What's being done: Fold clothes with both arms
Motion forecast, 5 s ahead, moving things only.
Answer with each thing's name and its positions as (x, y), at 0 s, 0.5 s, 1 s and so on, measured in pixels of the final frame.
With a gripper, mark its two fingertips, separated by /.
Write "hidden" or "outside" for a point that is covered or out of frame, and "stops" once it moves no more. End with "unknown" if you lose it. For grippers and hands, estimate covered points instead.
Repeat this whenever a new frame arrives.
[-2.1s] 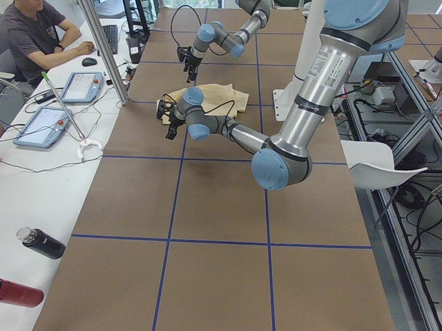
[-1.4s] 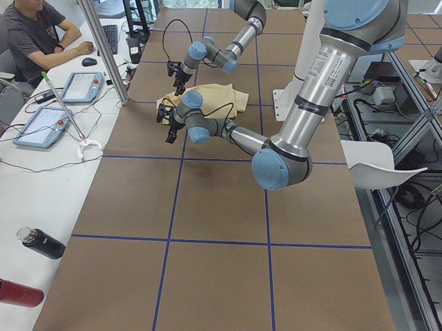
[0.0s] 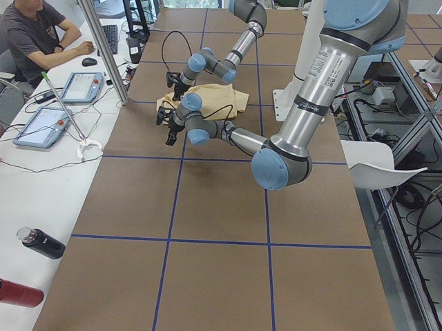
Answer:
robot's right gripper: (174, 101)/(174, 101) (173, 101)/(173, 99) (174, 103)/(173, 96) (174, 103)/(173, 97) (172, 99)/(172, 98) (168, 90)/(168, 90) (167, 87)/(166, 82) (168, 88)/(166, 76) (177, 92)/(175, 81) (182, 93)/(179, 82) (179, 88)/(176, 77)

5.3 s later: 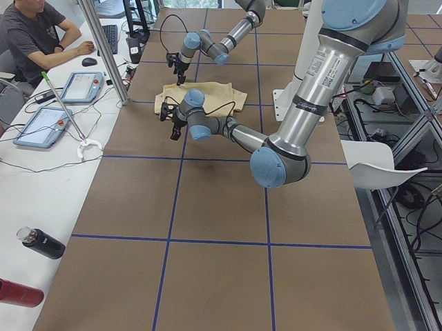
robot's left gripper: (172, 138)/(174, 123) (172, 136)/(174, 121) (173, 128)/(176, 113) (180, 118)/(182, 101) (212, 105)/(210, 88) (232, 107)/(228, 92) (235, 114)/(230, 100) (234, 116)/(229, 104) (233, 118)/(229, 107) (233, 116)/(230, 109) (232, 112)/(232, 112)
robot's right gripper: (178, 86)/(175, 75) (179, 84)/(176, 74) (180, 80)/(177, 71) (185, 77)/(183, 70) (193, 71)/(195, 67) (200, 67)/(205, 64) (202, 69)/(207, 66) stops

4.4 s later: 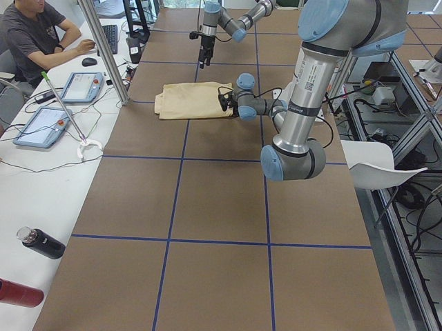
robot's right gripper: (202, 69)/(208, 67) (202, 70)/(208, 67) (209, 78)/(217, 75) (224, 86)/(233, 82) (230, 92)/(239, 87) (230, 94)/(239, 89) (229, 93)/(237, 89) (229, 92)/(234, 90) (230, 93)/(234, 90) (231, 92)/(234, 90) (233, 90)/(233, 90)

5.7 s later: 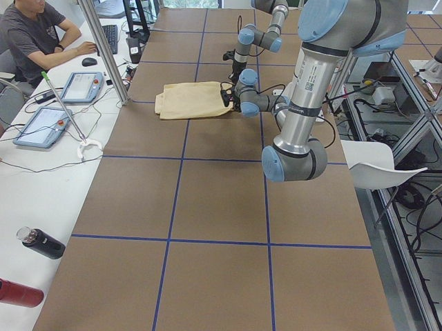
pale yellow shirt: (199, 100) (204, 100) (209, 100) (214, 101) (210, 101) (205, 101) (201, 101) stops
robot's left gripper: (234, 108)/(234, 108) (251, 106)/(250, 106) (261, 106)/(261, 106) (251, 98)/(251, 97) (230, 96)/(230, 96) (208, 98)/(208, 98) (197, 101)/(197, 101) (191, 106)/(191, 105) (189, 108)/(189, 107) (186, 111)/(186, 110) (187, 115)/(186, 108)
robot's right gripper: (234, 88)/(234, 88) (246, 85)/(246, 85) (255, 79)/(255, 79) (241, 75)/(241, 75) (218, 68)/(218, 68) (201, 68)/(202, 68) (192, 77)/(192, 77) (190, 77)/(190, 77) (187, 81)/(187, 81) (186, 83)/(186, 83) (184, 85)/(185, 85)

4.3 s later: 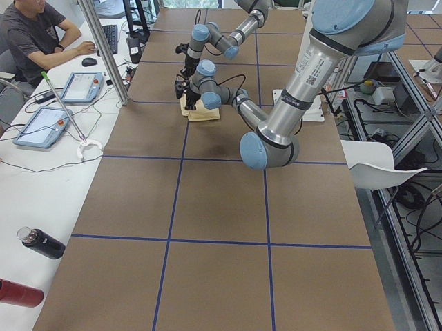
robot's left gripper: (187, 109)/(187, 109) (187, 114)/(186, 111) (188, 116)/(186, 104) (188, 115)/(186, 101) (185, 114)/(183, 104) (182, 115)/(181, 108) (183, 113)/(182, 108) (185, 111)/(184, 110) (181, 112)/(181, 112) (181, 118)/(181, 118) (182, 123)/(181, 116)
robot's right gripper: (186, 82)/(186, 82) (185, 84)/(185, 84) (181, 85)/(187, 82) (176, 81)/(185, 77) (172, 75)/(181, 71) (170, 72)/(180, 68) stops

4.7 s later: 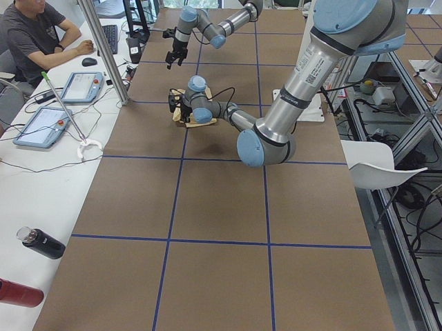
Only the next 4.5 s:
robot's left gripper: (182, 120)/(182, 120) (180, 123)/(179, 112) (168, 122)/(169, 107) (162, 132)/(167, 116) (146, 151)/(155, 134) (141, 178)/(153, 162) (146, 197)/(159, 180) (149, 207)/(165, 191) (158, 218)/(174, 199) (176, 238)/(189, 215)
robot's right gripper: (169, 70)/(179, 66) (169, 69)/(178, 65) (166, 57)/(174, 53) (170, 40)/(176, 34) (177, 23)/(179, 16) (188, 16)/(189, 9) (197, 16)/(197, 9) (199, 9)/(199, 2) (208, 4)/outside (218, 9)/(218, 4)

